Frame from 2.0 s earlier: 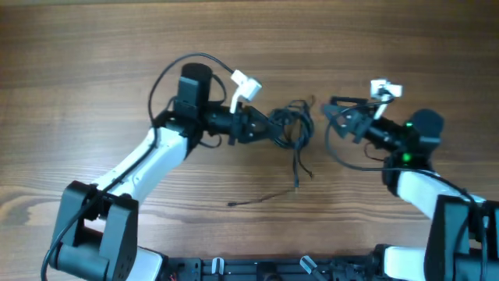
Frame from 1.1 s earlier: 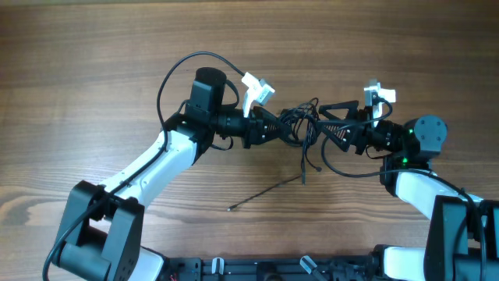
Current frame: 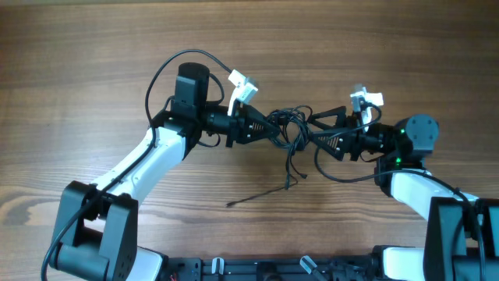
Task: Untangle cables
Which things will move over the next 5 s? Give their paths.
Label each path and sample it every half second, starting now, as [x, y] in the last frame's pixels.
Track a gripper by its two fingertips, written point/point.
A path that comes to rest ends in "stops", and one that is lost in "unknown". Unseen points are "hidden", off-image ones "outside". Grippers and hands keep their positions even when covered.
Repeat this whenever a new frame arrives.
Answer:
tangled black cables: [289, 137] [287, 138] [288, 138] [290, 141] [292, 147] [292, 147] [294, 147] [297, 141] [299, 127] [296, 115] [282, 101]
robot's left gripper: [279, 131]/[279, 131] [285, 136]/[285, 136] [283, 134]/[283, 134] [283, 138]/[283, 138] [282, 145]/[282, 145] [280, 143]/[280, 144] [283, 144]/[283, 144] [288, 146]/[288, 146] [294, 130]/[294, 130] [306, 104]/[306, 104] [261, 80]/[261, 80]
robot's right gripper: [309, 136]/[309, 120] [287, 137]/[290, 122] [305, 117]/[306, 117] [308, 116]/[314, 112] [300, 141]/[300, 131] [304, 145]/[302, 134] [304, 146]/[302, 134] [297, 126]/[297, 126] [339, 116]/[340, 117] [294, 124]/[294, 124] [331, 122]/[332, 123]

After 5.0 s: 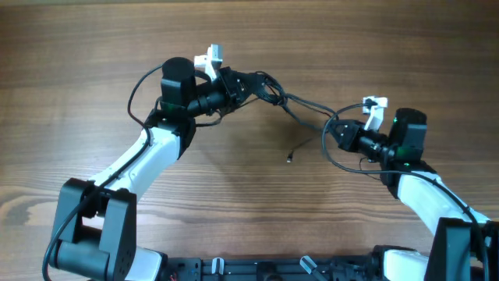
tangled black cables: [282, 101] [279, 93] [281, 98] [259, 97] [257, 101] [272, 111] [283, 116] [290, 118] [284, 109] [286, 112] [292, 112]
robot's left gripper: [261, 79]/[261, 79] [263, 78]/[263, 78] [276, 84]/[276, 84] [221, 72]/[221, 72] [224, 80]/[224, 79] [260, 112]/[260, 112] [282, 123]/[282, 123] [286, 123]/[286, 123] [267, 97]/[267, 97] [276, 102]/[276, 102] [282, 106]/[282, 106]
robot's right gripper: [329, 123]/[329, 123] [321, 127]/[327, 126] [286, 122]/[287, 122] [333, 122]/[333, 122] [314, 118]/[322, 117] [290, 117]/[296, 118] [287, 119]/[294, 117] [291, 107]/[305, 112] [289, 129]/[301, 138] [287, 129]/[294, 137] [294, 125]/[300, 135]

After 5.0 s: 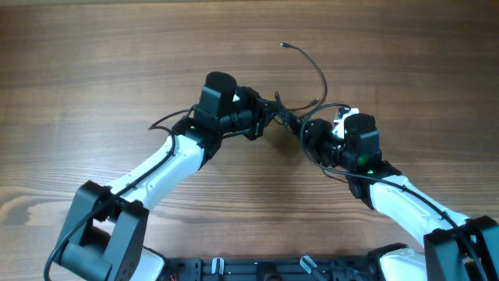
tangled black cables: [292, 112] [292, 114] [262, 91] [262, 96] [264, 101] [254, 106] [234, 117] [234, 126] [242, 124] [251, 121] [256, 122]
robot's left gripper: [282, 106]/[282, 106] [277, 94]/[277, 94] [247, 74]/[247, 74] [244, 82]/[244, 82] [255, 86]/[255, 86] [247, 86]/[247, 86] [209, 98]/[209, 98] [220, 102]/[220, 102] [237, 105]/[236, 105] [230, 102]/[230, 102] [211, 102]/[211, 102]
robot's right gripper: [294, 125]/[300, 135] [299, 139]/[299, 139] [330, 124]/[338, 118] [246, 123]/[272, 103] [244, 132]/[259, 118] [249, 130]/[249, 129] [275, 124]/[300, 112] [221, 155]/[244, 134] [229, 139]/[253, 126] [244, 144]/[244, 143] [313, 129]/[336, 131]

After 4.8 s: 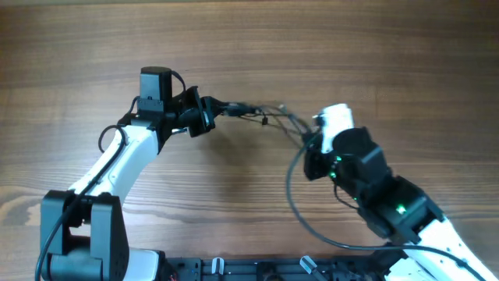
tangled black cables: [264, 116] [242, 131] [233, 119] [239, 116] [251, 120] [251, 132] [247, 141] [235, 146] [228, 146] [239, 132] [245, 119]
robot's left gripper: [229, 107]/[229, 107] [209, 102]/[209, 102] [225, 56]/[225, 56] [243, 96]/[243, 96] [254, 115]/[254, 115] [268, 129]/[268, 129] [226, 131]/[250, 114] [177, 87]/[211, 70] [182, 102]/[216, 85] [212, 134]/[244, 124] [211, 134]/[211, 134]
robot's right gripper: [303, 136]/[304, 135] [253, 129]/[286, 118] [232, 131]/[256, 119] [287, 103]/[313, 101] [270, 126]/[286, 119] [283, 116]/[305, 109] [307, 127]/[342, 135] [262, 123]/[280, 119] [235, 116]/[247, 125] [252, 91]/[252, 91] [307, 64]/[307, 64]

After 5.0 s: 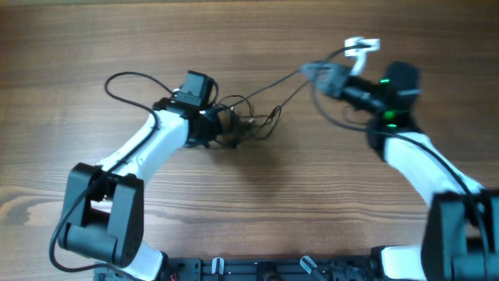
tangled black cables: [245, 119] [246, 121] [242, 114] [240, 114] [266, 116] [310, 119] [324, 113] [325, 112] [326, 112] [276, 125] [280, 132]
robot's left gripper: [211, 134]/[211, 134] [193, 133]/[194, 133] [199, 131]/[209, 124] [190, 118]/[202, 107] [201, 108]/[206, 102] [176, 122]/[176, 122] [228, 106]/[236, 99] [308, 101]/[330, 101] [322, 106]/[322, 106] [258, 108]/[258, 108] [245, 98]/[258, 99]
robot's right gripper: [307, 64]/[307, 64] [426, 47]/[426, 47] [420, 40]/[452, 57] [224, 131]/[240, 115] [217, 128]/[217, 127] [383, 57]/[383, 57] [384, 101]/[412, 129] [376, 94]/[402, 122] [358, 106]/[387, 129] [290, 102]/[308, 96] [282, 92]/[282, 93]

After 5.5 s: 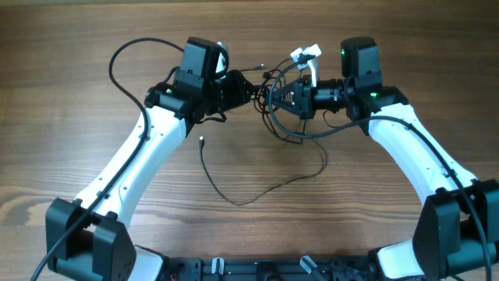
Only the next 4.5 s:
tangled black cables: [277, 126] [262, 126] [254, 146] [252, 148] [251, 147] [251, 142] [254, 135] [257, 128] [258, 125] [300, 121]
robot's left gripper: [243, 93]/[254, 89] [185, 88]/[199, 79] [205, 118]/[218, 111] [225, 151]/[235, 148] [221, 145]/[233, 141] [222, 138]/[222, 138] [230, 124]/[230, 124] [209, 99]/[209, 99] [218, 118]/[234, 115] [170, 133]/[170, 133]
robot's right gripper: [267, 98]/[267, 98] [253, 100]/[253, 100] [306, 104]/[332, 122] [300, 106]/[326, 123] [297, 107]/[324, 124] [296, 111]/[321, 127] [241, 116]/[245, 115] [291, 105]/[291, 105] [251, 105]/[251, 105] [314, 100]/[315, 100]

